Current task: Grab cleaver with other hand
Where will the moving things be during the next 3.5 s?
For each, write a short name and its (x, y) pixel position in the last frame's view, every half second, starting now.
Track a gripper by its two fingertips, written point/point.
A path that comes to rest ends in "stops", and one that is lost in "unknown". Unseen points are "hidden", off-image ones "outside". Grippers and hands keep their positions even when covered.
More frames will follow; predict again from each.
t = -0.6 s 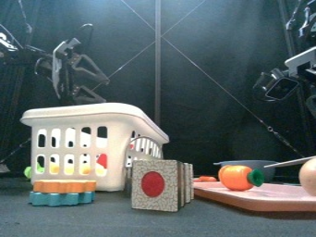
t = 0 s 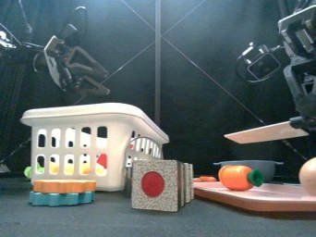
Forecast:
toy cleaver with pale blade: (273, 132) (230, 90) (188, 48) (167, 39) (153, 44) (146, 47) (147, 51) (147, 54)
left gripper: (107, 74)/(109, 92) (99, 64)/(112, 75) (92, 53)/(114, 58) (97, 46)/(123, 47) (101, 45)/(120, 42) (113, 47)/(114, 43) (115, 47)/(115, 44) (117, 47)/(116, 44)
right gripper: (291, 124)/(290, 120) (248, 79)/(248, 74) (205, 34)/(205, 29) (185, 23)/(185, 19) (170, 27)/(171, 23) (162, 38)/(165, 29) (163, 57)/(169, 38) (164, 76)/(173, 47)

